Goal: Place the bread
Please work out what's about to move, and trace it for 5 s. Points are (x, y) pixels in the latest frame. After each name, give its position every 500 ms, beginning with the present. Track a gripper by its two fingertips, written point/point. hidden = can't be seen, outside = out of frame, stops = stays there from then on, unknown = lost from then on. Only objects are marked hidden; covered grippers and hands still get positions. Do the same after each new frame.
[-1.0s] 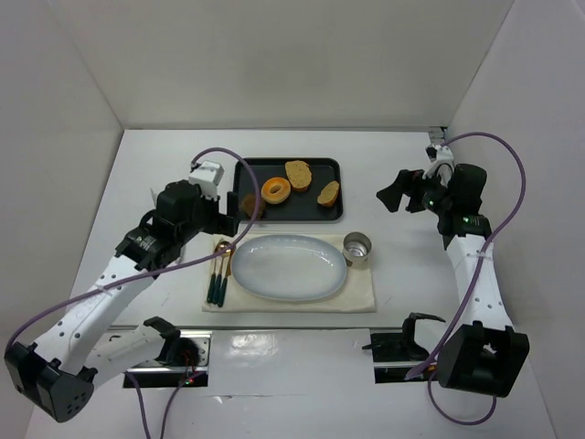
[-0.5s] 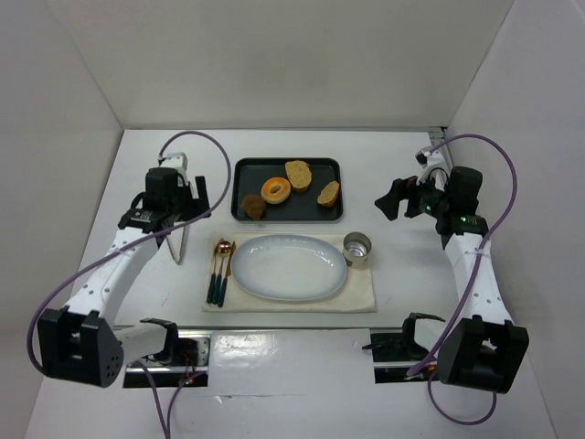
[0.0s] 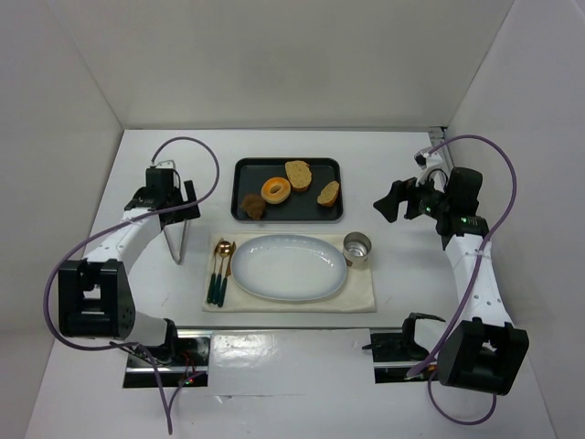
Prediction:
metal tongs: (175, 222) (175, 222) (176, 222) (178, 222) (182, 220) (209, 195) (234, 201) (227, 210) (230, 211) (233, 212) (235, 214)
left gripper: (159, 187)/(189, 182) (158, 194)/(186, 189) (160, 203)/(187, 198) (166, 208)/(187, 204) (172, 205)/(181, 204) (197, 182)/(206, 180) (216, 177)/(226, 180) (211, 184)/(222, 187) (217, 189)/(229, 192) (223, 189)/(233, 193) (225, 191)/(236, 196)

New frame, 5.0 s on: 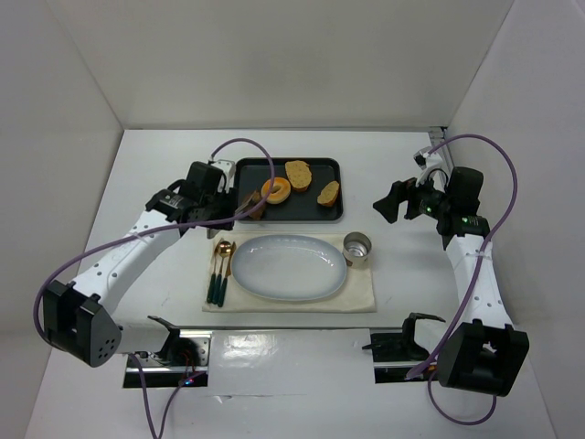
metal tongs: (235, 214) (237, 217) (237, 219) (238, 219) (246, 220) (255, 243) (257, 269) (246, 256) (212, 218) (172, 192) (173, 211)
brown croissant: (253, 206) (253, 206) (253, 205) (254, 204) (265, 200) (279, 226) (283, 258) (277, 266) stops
left gripper: (225, 191)/(236, 196) (228, 194)/(240, 199) (231, 196)/(243, 202) (233, 197)/(243, 202) (234, 199)/(244, 205) (236, 219)/(246, 226) (238, 240)/(249, 247) (226, 229)/(239, 236) (194, 201)/(208, 204) (167, 183)/(177, 181) (159, 197)/(182, 192)

